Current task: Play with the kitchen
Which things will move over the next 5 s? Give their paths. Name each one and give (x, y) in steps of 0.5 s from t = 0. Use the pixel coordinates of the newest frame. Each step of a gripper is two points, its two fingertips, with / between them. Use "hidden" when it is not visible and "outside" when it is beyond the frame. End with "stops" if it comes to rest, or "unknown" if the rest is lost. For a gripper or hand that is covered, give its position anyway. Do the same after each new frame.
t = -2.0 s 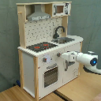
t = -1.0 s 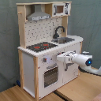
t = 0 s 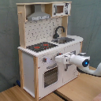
gripper: (58, 55)/(58, 55) (58, 55)/(58, 55) (58, 55)/(58, 55) (58, 55)/(58, 55) (58, 55)/(58, 55) (58, 55)/(58, 55) (58, 55)/(58, 55) (57, 53)/(59, 56) (57, 52)/(59, 58) (59, 55)/(61, 61) (60, 57)/(63, 63)

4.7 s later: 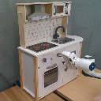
white oven door with window: (51, 77) (51, 77) (51, 77) (51, 77) (51, 77) (51, 77) (51, 77) (51, 78) (51, 78) (53, 79) (54, 80)
gripper: (60, 56)/(62, 62) (61, 58)/(63, 64) (61, 59)/(63, 66) (61, 59)/(62, 67) (60, 60)/(61, 68) (58, 61)/(58, 69) (55, 60)/(56, 68) (56, 64)/(56, 64) (57, 65)/(57, 65) (59, 66)/(59, 66) (60, 67)/(60, 67)

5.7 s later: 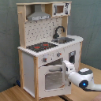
gripper: (61, 69)/(61, 69) (62, 70)/(62, 70) (63, 70)/(63, 70) (66, 71)/(66, 71) (67, 67)/(66, 76) (67, 65)/(66, 73) (69, 60)/(68, 68) (70, 54)/(69, 62) (71, 50)/(71, 59) (71, 48)/(73, 56) (73, 45)/(75, 53)

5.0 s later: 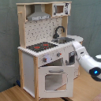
gripper: (73, 45)/(75, 53) (76, 42)/(79, 50) (78, 41)/(82, 49) (79, 41)/(84, 48) (79, 41)/(85, 47) (78, 42)/(85, 48) (78, 43)/(85, 49) (76, 45)/(84, 49) (74, 46)/(83, 50) (72, 48)/(80, 51) (69, 51)/(77, 54)

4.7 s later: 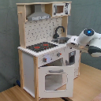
gripper: (71, 49)/(79, 52) (68, 52)/(77, 55) (66, 55)/(74, 57) (64, 57)/(73, 58) (64, 60)/(72, 60) (62, 61)/(70, 61) (60, 63)/(68, 62) (62, 63)/(66, 63) (64, 63)/(64, 63) (65, 65)/(65, 65) (66, 67)/(66, 67)

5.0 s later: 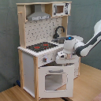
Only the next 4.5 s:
white oven door with window: (56, 82) (56, 82) (56, 82) (56, 83) (56, 85) (57, 86) stops
gripper: (66, 67)/(66, 67) (67, 69)/(67, 69) (68, 70)/(68, 70) (69, 73)/(69, 73) (71, 75)/(71, 75) (73, 78)/(73, 78) (72, 78)/(72, 78) (67, 76)/(76, 79) (65, 74)/(74, 77) (63, 69)/(71, 72)

